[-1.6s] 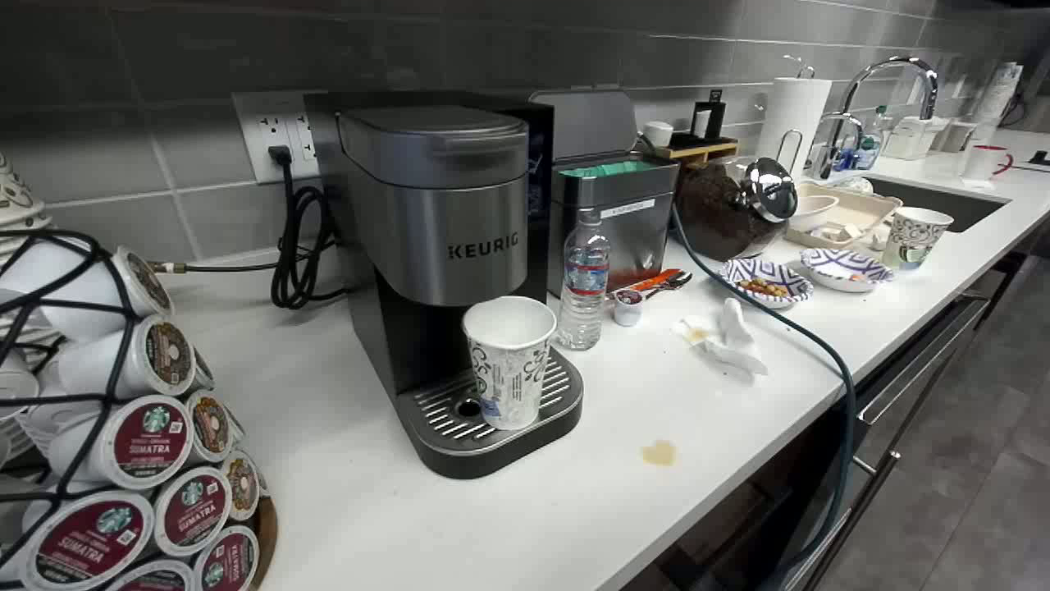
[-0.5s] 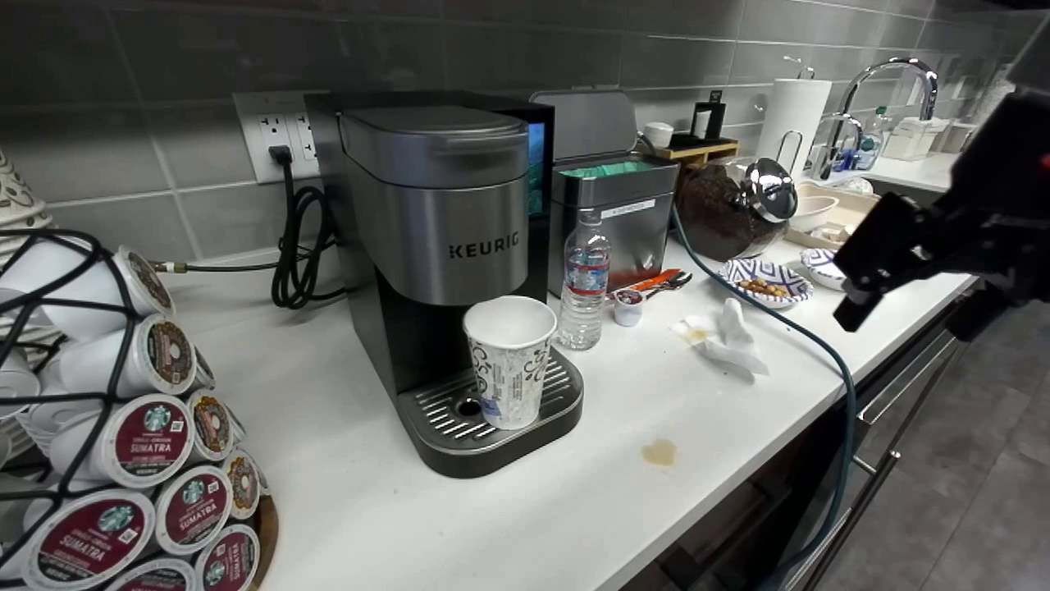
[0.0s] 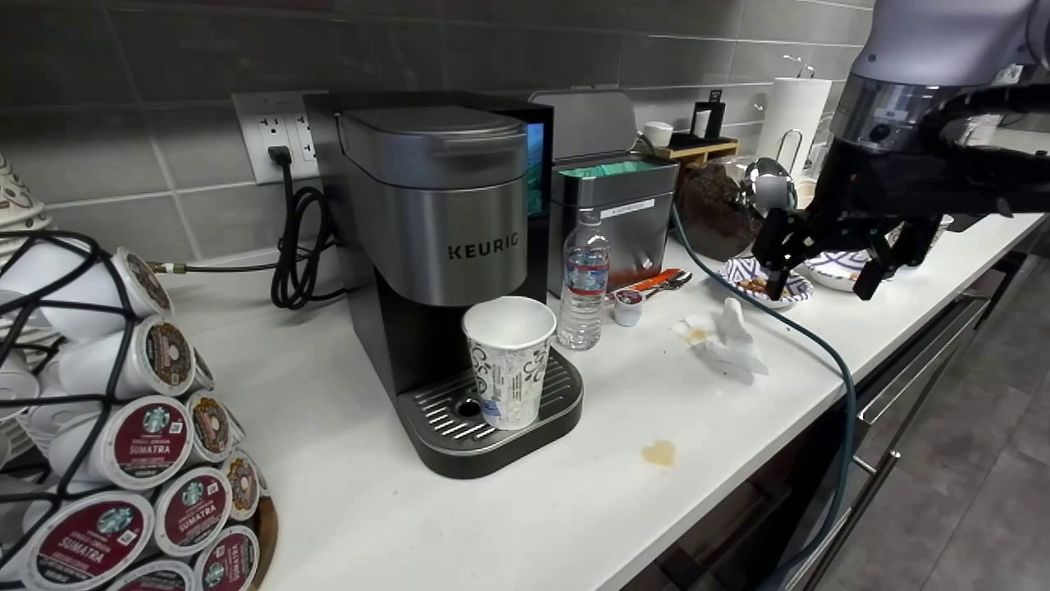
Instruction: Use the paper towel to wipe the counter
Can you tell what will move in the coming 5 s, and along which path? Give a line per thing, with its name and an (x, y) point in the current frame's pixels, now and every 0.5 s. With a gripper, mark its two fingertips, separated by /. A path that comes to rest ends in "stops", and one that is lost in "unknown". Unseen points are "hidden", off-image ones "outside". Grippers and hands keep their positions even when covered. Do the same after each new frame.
stained white paper towel: (724, 340) (724, 340) (724, 340) (724, 340) (724, 340) (723, 340) (722, 343) (728, 412) (735, 445) (713, 461) (677, 484)
gripper: (856, 293)/(775, 295) (830, 305)/(758, 302) (803, 323)/(738, 318) (781, 312)/(719, 302) (759, 319)/(704, 311) (746, 338)/(706, 333) (725, 345)/(719, 344) (726, 414)/(724, 414) (736, 434)/(734, 434) (716, 478)/(714, 478) (675, 488)/(673, 489)

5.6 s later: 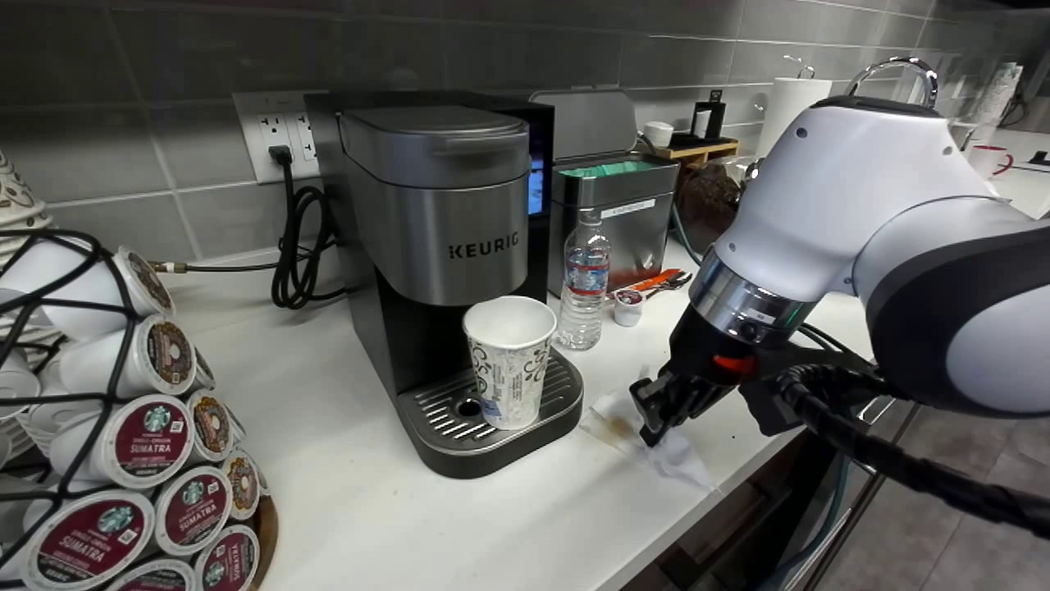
stained white paper towel: (648, 438) (674, 398) (692, 444) (701, 515) (698, 517) (678, 481) (684, 451) (732, 430) (837, 423) (839, 402) (746, 379)
gripper: (651, 436)/(649, 437) (680, 381)/(678, 381) (692, 438)/(690, 439) (696, 526)/(695, 527) (694, 520)/(692, 522) (681, 499)/(679, 500) (678, 447)/(676, 447) (729, 419)/(727, 420) (860, 420)/(858, 421) (843, 388)/(841, 389) (743, 363)/(741, 364)

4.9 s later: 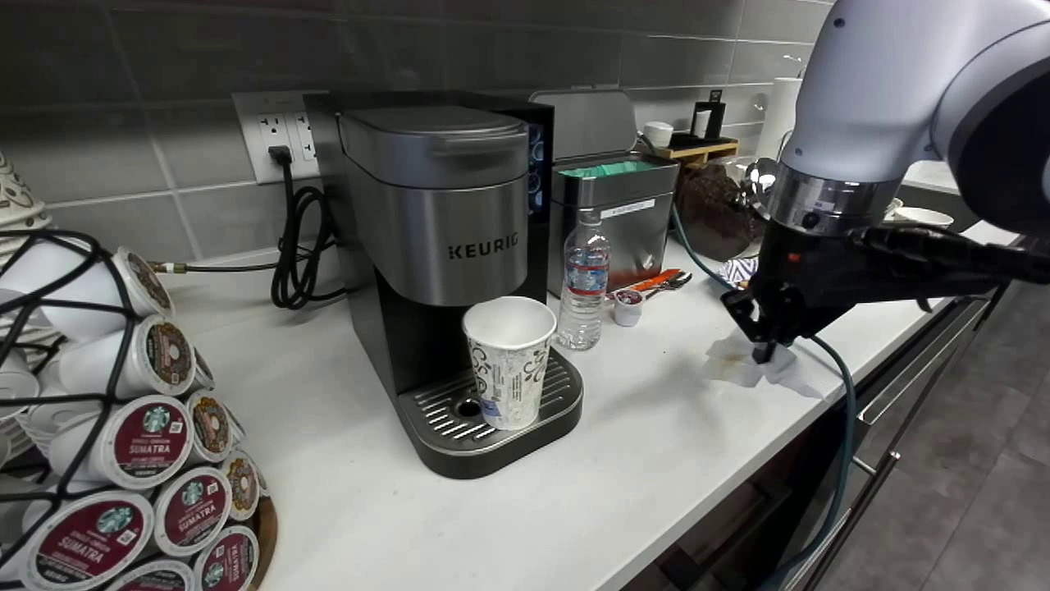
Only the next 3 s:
stained white paper towel: (761, 363) (704, 423) (681, 506) (705, 433) (719, 391) (719, 380) (719, 374)
gripper: (766, 358)/(764, 358) (705, 413)/(702, 413) (682, 497)/(680, 497) (704, 430)/(701, 430) (726, 387)/(724, 387) (731, 365)/(711, 363) (778, 339)/(719, 338)

